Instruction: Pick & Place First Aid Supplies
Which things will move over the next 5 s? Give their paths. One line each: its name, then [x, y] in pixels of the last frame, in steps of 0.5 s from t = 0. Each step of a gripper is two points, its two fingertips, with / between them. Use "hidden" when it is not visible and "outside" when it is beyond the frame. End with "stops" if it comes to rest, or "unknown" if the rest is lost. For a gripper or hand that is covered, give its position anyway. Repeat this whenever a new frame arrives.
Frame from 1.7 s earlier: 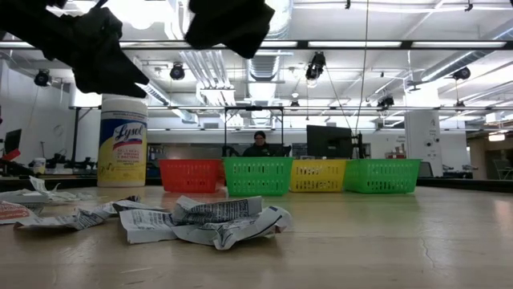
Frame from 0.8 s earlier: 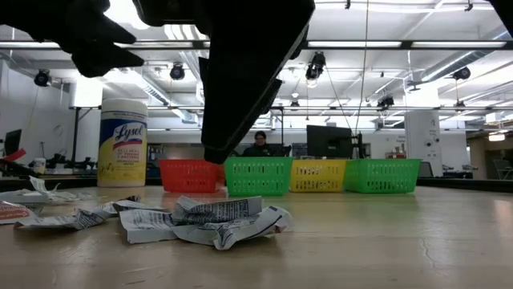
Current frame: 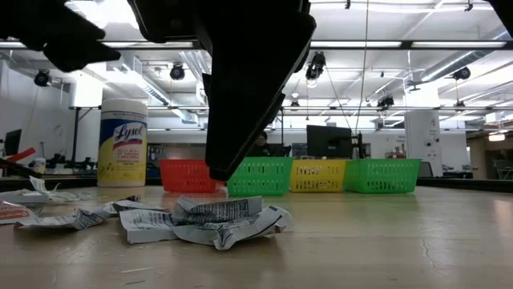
crumpled white packet with dense print: [217, 210] [217, 210] [217, 210] [224, 214] [214, 199] [206, 117] [198, 20] [231, 34] [275, 75] [290, 114] [305, 153]
robot's left gripper: [115, 48]/[102, 29] [115, 56]/[102, 41] [106, 80]/[93, 66] [99, 85]/[85, 71] [98, 93]/[84, 80] [97, 98]/[83, 86] stops
robot's right gripper: [220, 163]/[221, 174] [218, 166]/[220, 177] [222, 182]/[225, 190] [240, 217]/[242, 219] [237, 212]/[237, 212] [155, 66]/[155, 66] outside [259, 35]/[259, 35] [281, 73]/[281, 73] [294, 101]/[294, 101] [305, 150]/[305, 150]

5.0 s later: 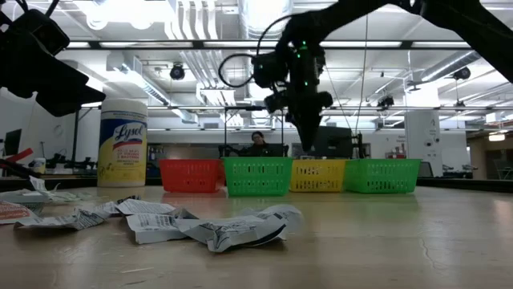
crumpled white packet with dense print: [305, 153] [307, 163] [309, 169] [310, 174] [311, 179] stops
robot's right gripper: [305, 150]/[305, 150] [305, 169]/[305, 169] [305, 167]/[305, 167] [312, 159]/[311, 159] [298, 108]/[298, 110] [275, 55]/[276, 62] [268, 8]/[269, 21] outside outside/[231, 36] [233, 87]/[252, 107] [224, 125]/[253, 148]

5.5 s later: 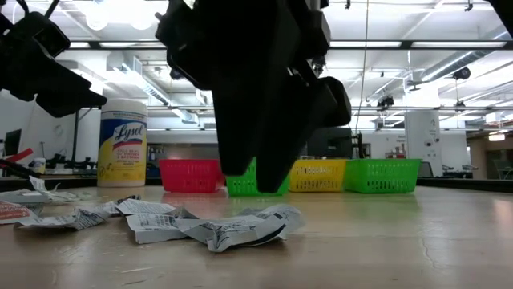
white packet with black stripe: [232, 230] [230, 224] [225, 234] [218, 239] [203, 231] [181, 204] [225, 129] [269, 99] [273, 87] [264, 78] [276, 83]
white packet with fine print: [256, 221] [261, 226] [258, 230] [248, 233] [243, 234] stops
white packet with blue label: [163, 226] [163, 223] [153, 228] [142, 232] stops
robot's right gripper: [239, 169]/[266, 186] [253, 209]/[278, 218] [263, 229]/[279, 234] [263, 228]/[269, 230] [257, 219]/[257, 219] [225, 168]/[225, 168] [261, 99]/[261, 99] [298, 76]/[298, 76] [291, 70]/[291, 70] [276, 67]/[277, 67] [285, 74]/[285, 74]

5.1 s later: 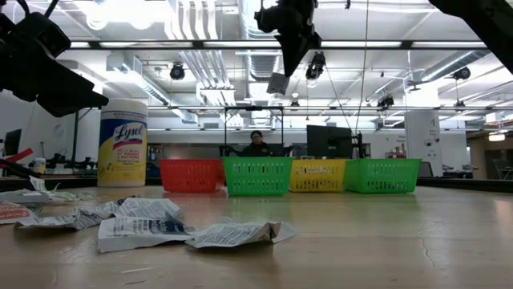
white packet with black stripe: [278, 83] [289, 90] [307, 113] [311, 134] [310, 152] [304, 158] [305, 163] [308, 168] stops
robot's right gripper: [288, 75]/[288, 75] [298, 79]/[298, 79] [314, 105]/[314, 105] [316, 126]/[316, 126] [316, 143]/[316, 143] [308, 149]/[308, 149] [312, 154]/[312, 155] [320, 129]/[321, 132] [293, 76]/[293, 80] [289, 24]/[289, 35] outside

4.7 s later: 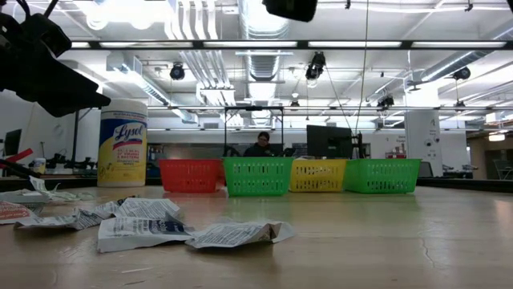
white packet with fine print: [240, 234] [240, 234] [240, 234] [240, 234] [240, 234] [240, 234] [240, 234] [237, 237] [252, 239] [281, 233] [325, 222]
white packet with blue label: [144, 234] [144, 234] [144, 234] [144, 234] [144, 234] [144, 234] [144, 234] [145, 225] [162, 228] [189, 226] [234, 223]
robot's right gripper: outside/[270, 4] outside outside/[269, 33] [297, 43]/[275, 74] [288, 112]/[258, 130] [307, 140]/[263, 144] [332, 177]/[280, 175] [296, 243]/[247, 231] [287, 252]/[266, 247] [307, 242]/[298, 240] [345, 221]/[344, 221]

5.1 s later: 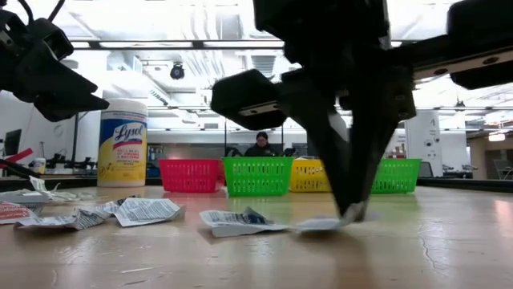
white packet with fine print: [333, 220] [483, 136] hidden hidden [275, 28] [281, 66] [288, 96] [297, 127] [308, 151] [311, 162] [313, 164]
robot's right gripper: [351, 219]/[350, 219] outside outside outside [275, 13]/[275, 14] [281, 68]/[281, 68] [285, 91]/[285, 91] [299, 131]/[299, 131] [309, 157]/[309, 157] [308, 165]/[308, 165] [312, 169]/[312, 169]

